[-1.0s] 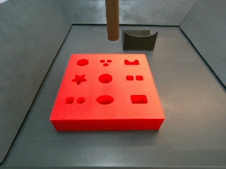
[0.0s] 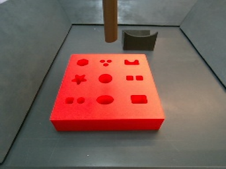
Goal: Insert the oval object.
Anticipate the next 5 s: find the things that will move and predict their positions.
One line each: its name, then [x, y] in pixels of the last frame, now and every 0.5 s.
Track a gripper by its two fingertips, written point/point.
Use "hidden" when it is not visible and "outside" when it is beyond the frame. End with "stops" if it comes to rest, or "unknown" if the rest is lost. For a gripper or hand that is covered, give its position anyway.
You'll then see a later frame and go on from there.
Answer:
brown oval peg: [110, 11] [103, 13] [95, 15] [93, 19] [92, 24] [92, 28] [100, 34] [109, 40] [108, 47] [105, 61] [104, 66]
robot gripper: outside outside outside outside outside [88, 9]/[89, 3] [97, 18]/[98, 11] [106, 27]/[107, 20] [106, 37]/[107, 29] [103, 52]/[104, 44] [102, 58]/[103, 50]

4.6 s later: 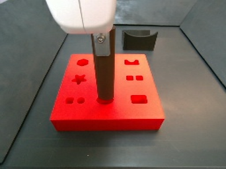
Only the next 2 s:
brown oval peg: [105, 64] [104, 66] [103, 69] [103, 75] [102, 86]
robot gripper: [103, 56]/[103, 48] [102, 59]/[103, 50] [101, 61]/[102, 53] [101, 69]/[102, 61] [100, 82]/[101, 74]

